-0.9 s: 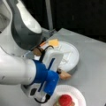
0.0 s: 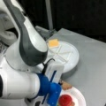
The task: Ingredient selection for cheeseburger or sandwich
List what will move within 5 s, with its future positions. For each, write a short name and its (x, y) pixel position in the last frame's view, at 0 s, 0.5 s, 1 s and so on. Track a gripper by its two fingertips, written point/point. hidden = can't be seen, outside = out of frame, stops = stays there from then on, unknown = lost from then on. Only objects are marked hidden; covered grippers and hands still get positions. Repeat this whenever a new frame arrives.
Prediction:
brown bread slice: (65, 85) (67, 91) (67, 96) (66, 98) (66, 99) (66, 99) (66, 99) (65, 96) (64, 93) (64, 91) (65, 90)
red tomato slice: (65, 100) (65, 100) (65, 100) (65, 100) (65, 100) (65, 100) (65, 100) (66, 99) (67, 98) (68, 96) (69, 95)
gripper: (60, 87)/(61, 84) (64, 95)/(65, 92) (64, 98)/(65, 96) (63, 101)/(64, 98) (62, 101)/(63, 99) (62, 102)/(63, 99) (62, 102)/(63, 99) (61, 104)/(63, 98) outside/(63, 95) outside/(63, 95) outside/(68, 93)

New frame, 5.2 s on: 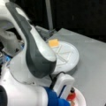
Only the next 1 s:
gripper: outside/(72, 93) (78, 99)/(92, 83) (89, 83)/(100, 70)

